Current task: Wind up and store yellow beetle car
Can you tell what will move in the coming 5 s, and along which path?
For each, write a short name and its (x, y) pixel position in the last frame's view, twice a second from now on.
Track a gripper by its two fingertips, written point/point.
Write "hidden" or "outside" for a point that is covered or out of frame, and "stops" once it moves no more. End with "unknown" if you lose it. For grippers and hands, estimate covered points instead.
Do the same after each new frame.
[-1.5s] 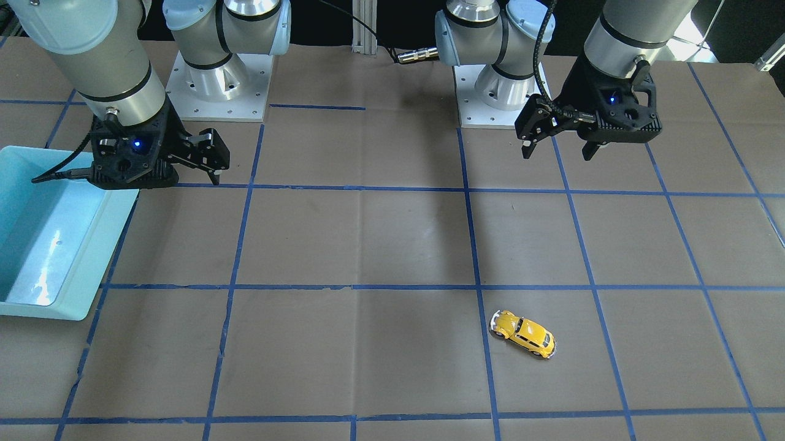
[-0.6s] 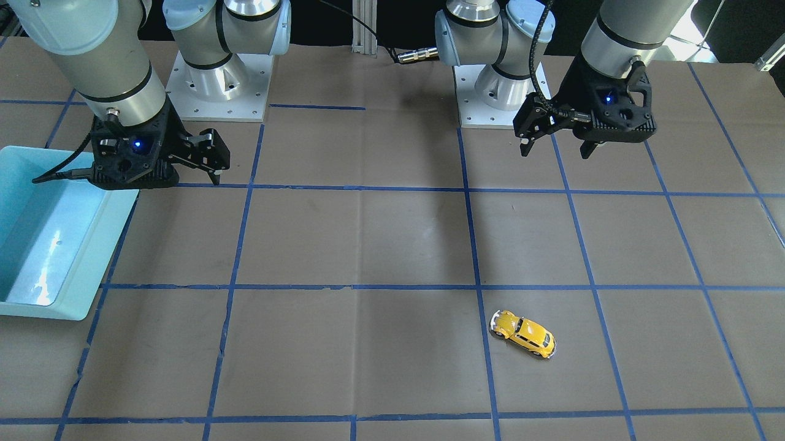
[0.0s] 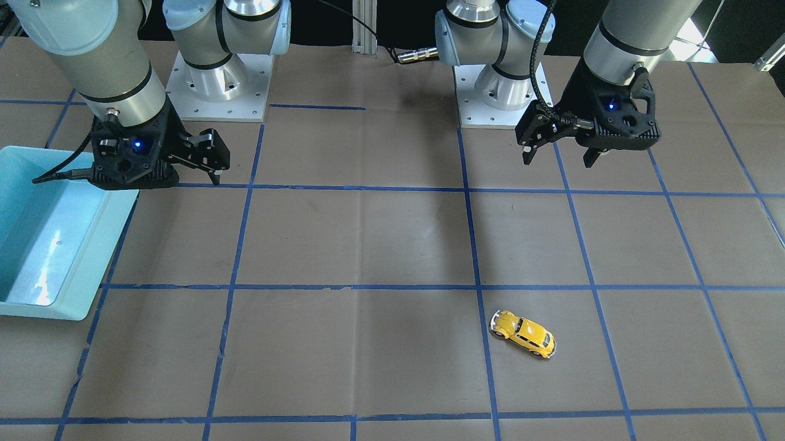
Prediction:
robot's left gripper: (588, 174)/(531, 169) (600, 197)/(541, 177) (596, 227)/(548, 191) (576, 243)/(553, 196) (560, 233)/(545, 186) (559, 253)/(555, 203) (551, 286)/(558, 237) (543, 309)/(551, 262) (540, 333)/(546, 287) (530, 349)/(537, 305) (518, 340)/(529, 299)

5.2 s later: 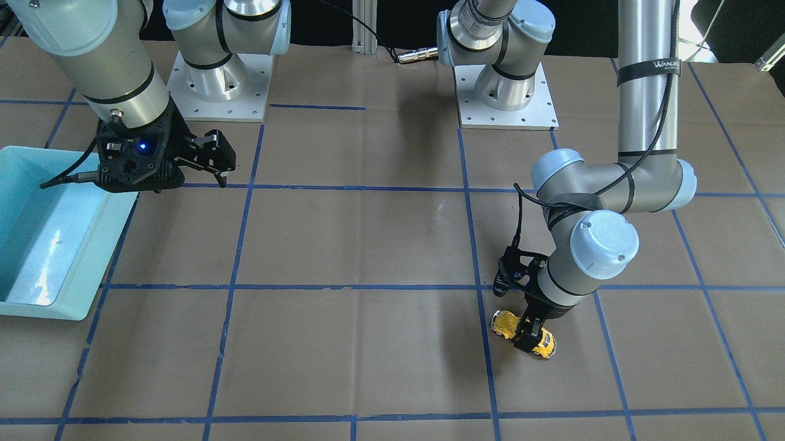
yellow toy beetle car: (522, 333) (522, 333) (523, 333) (524, 333) (524, 332) (531, 333) (535, 332) (523, 328) (511, 324) (505, 322) (505, 322)
robot's left gripper: (517, 340)/(528, 300) (516, 347)/(529, 308) (515, 346)/(525, 305) (513, 345)/(524, 307) (513, 342)/(523, 313) (519, 338)/(527, 319) (530, 341)/(536, 320) (506, 335)/(513, 314) (495, 330)/(502, 310) stops

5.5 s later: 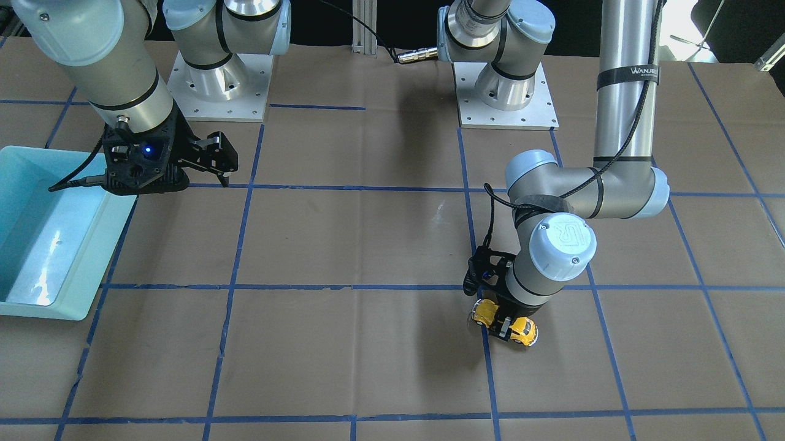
yellow toy beetle car: (504, 322) (508, 325) (512, 327) (513, 329) (513, 330) (512, 331) (512, 332) (513, 333) (517, 335) (522, 338) (530, 339)
robot's left gripper: (494, 329)/(501, 309) (496, 330)/(502, 310) (502, 333)/(507, 312) (503, 336)/(508, 315) (502, 337)/(507, 316) (501, 338)/(506, 317) (503, 340)/(507, 319) (503, 340)/(508, 320) (508, 342)/(513, 321) (512, 346)/(517, 325) (523, 347)/(528, 327)

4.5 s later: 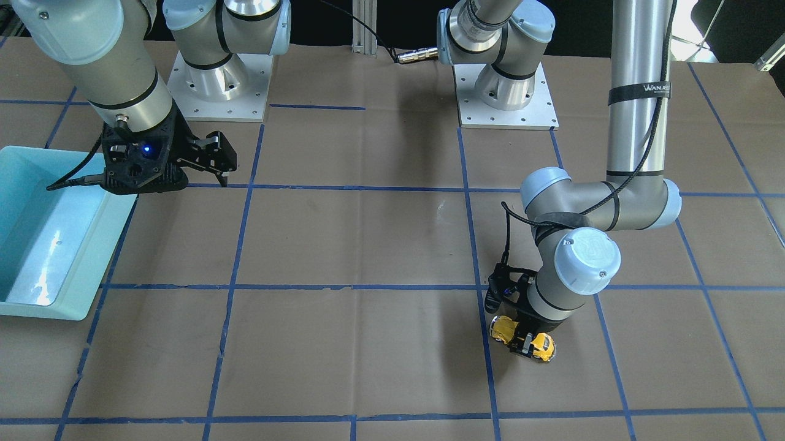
yellow toy beetle car: (522, 338) (530, 339) (539, 341) (547, 344) (556, 346) (565, 347) (575, 350) (586, 354) (590, 354) (595, 354) (560, 336)
robot's left gripper: (512, 346)/(517, 325) (523, 347)/(528, 327) (531, 349)/(536, 329) (537, 351)/(542, 331) (548, 352)/(553, 332) (558, 354)/(563, 334) (567, 359)/(572, 339) (577, 360)/(582, 340) (584, 363)/(590, 343) (588, 363)/(594, 341) (589, 370)/(598, 331)

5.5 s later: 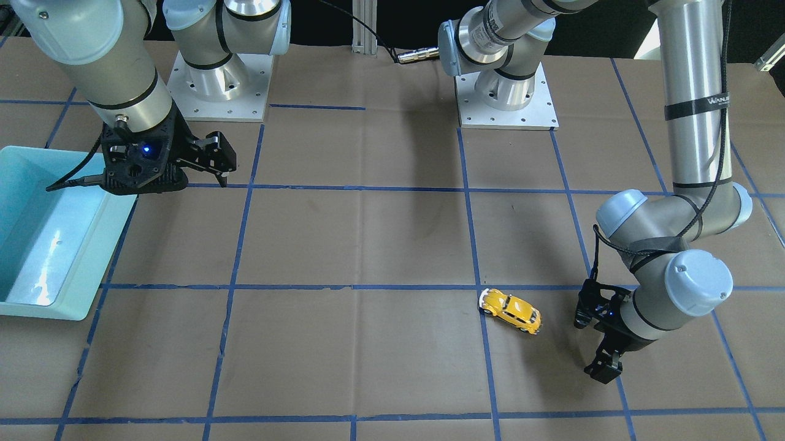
yellow toy beetle car: (510, 310) (436, 274) (361, 237) (290, 204) (223, 172) hidden hidden hidden (186, 156) stops
robot's left gripper: (589, 370)/(598, 330) (589, 370)/(598, 330) (589, 370)/(598, 330) (590, 369)/(599, 329) (596, 367)/(604, 326) (609, 358)/(610, 314) (635, 356)/(613, 309) (656, 337)/(611, 296) (653, 290)/(597, 258) (609, 238)/(551, 219) (575, 202)/(521, 197)
robot's right gripper: (224, 185)/(166, 190) (224, 184)/(166, 190) (224, 184)/(166, 190) (224, 184)/(166, 190) (223, 184)/(165, 190) (223, 184)/(165, 190) (220, 180)/(161, 187) (228, 151)/(179, 165) (225, 131)/(184, 150) (200, 130)/(161, 153) (205, 137)/(172, 162)

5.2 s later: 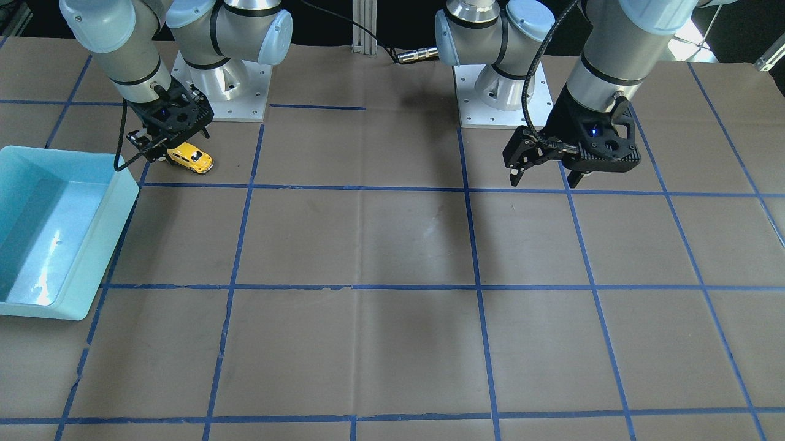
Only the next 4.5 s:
robot's left gripper: (568, 186)/(515, 184) (576, 166)/(523, 168) (564, 167)/(513, 166) (558, 168)/(507, 166) stops

